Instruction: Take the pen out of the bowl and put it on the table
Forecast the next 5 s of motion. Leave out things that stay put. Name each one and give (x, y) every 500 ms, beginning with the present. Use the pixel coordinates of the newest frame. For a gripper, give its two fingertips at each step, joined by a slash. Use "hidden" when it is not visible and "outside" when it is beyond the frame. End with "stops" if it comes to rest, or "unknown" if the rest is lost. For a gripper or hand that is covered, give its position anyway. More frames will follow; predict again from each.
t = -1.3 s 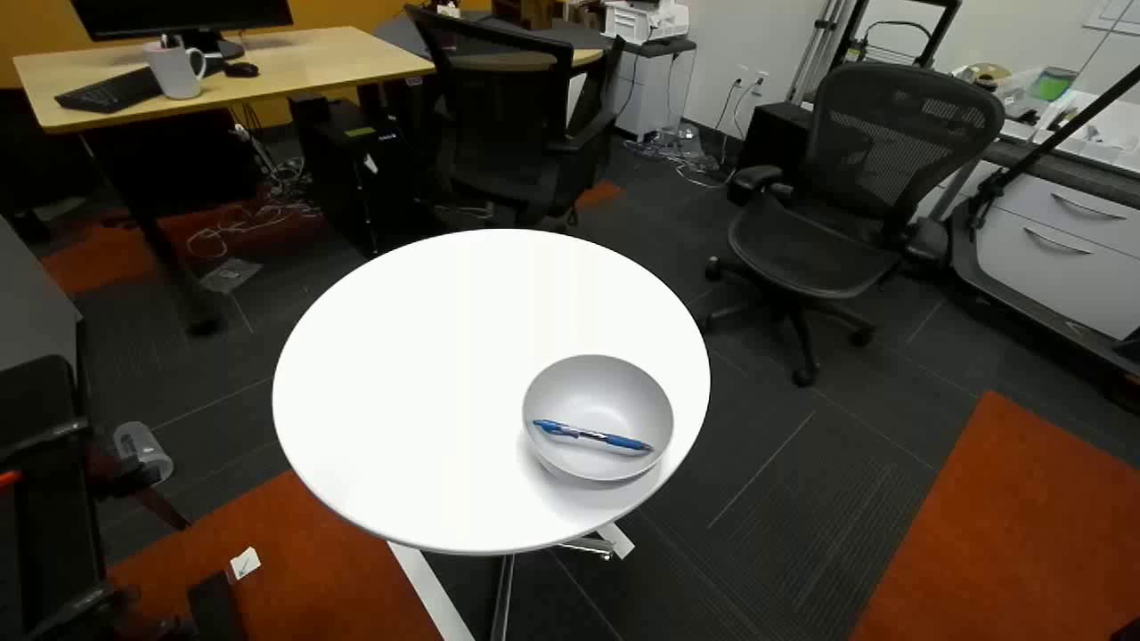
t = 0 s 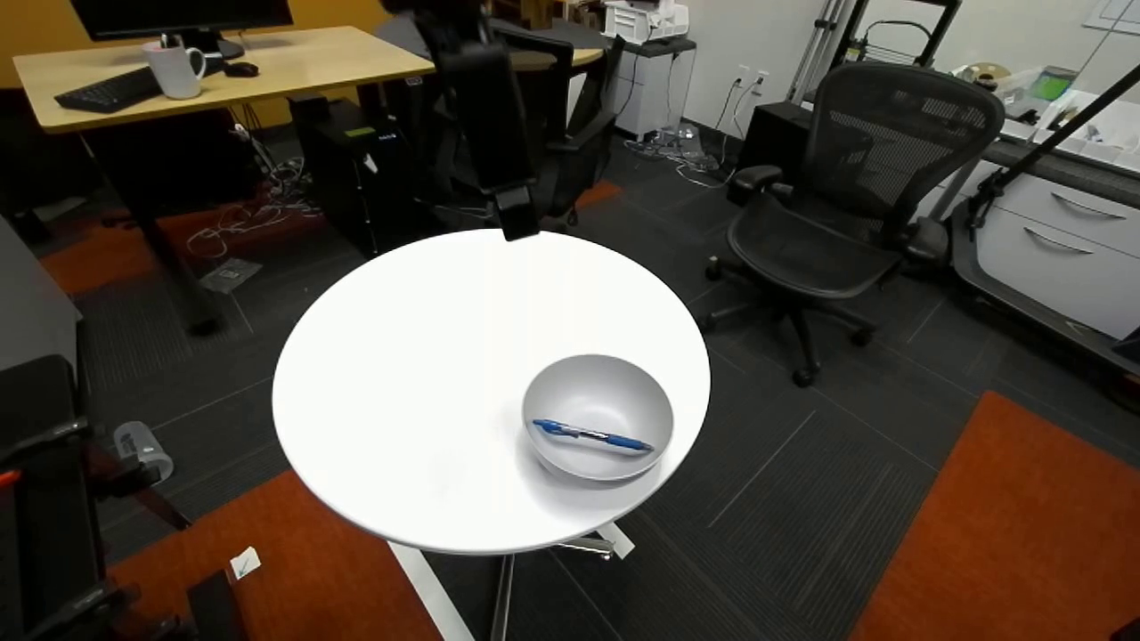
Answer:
blue pen: (591, 436) (591, 436) (591, 436) (591, 436) (591, 436) (591, 436) (593, 436) (615, 397) (609, 347) (584, 299) (559, 250)
gripper: (528, 227)/(507, 167) (582, 321)/(571, 255) (618, 382)/(611, 318) (616, 421)/(613, 360) (603, 451)/(604, 390) (597, 463)/(600, 413) (599, 451)/(600, 437) (614, 427)/(614, 419) (642, 314)/(642, 306) (594, 240)/(595, 234) (564, 251)/(566, 245)

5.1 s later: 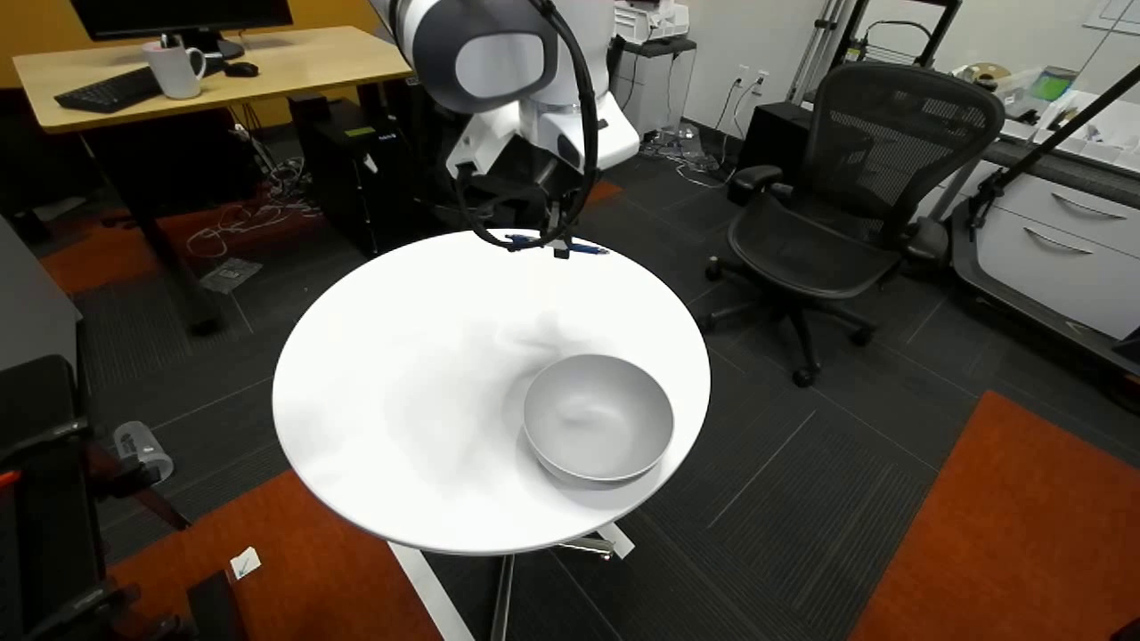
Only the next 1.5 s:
blue pen: (556, 244) (563, 271) (570, 297) (577, 322)
gripper: (564, 256)/(565, 250) (574, 292)/(575, 286) (586, 306)/(588, 294) (590, 312)/(594, 275)

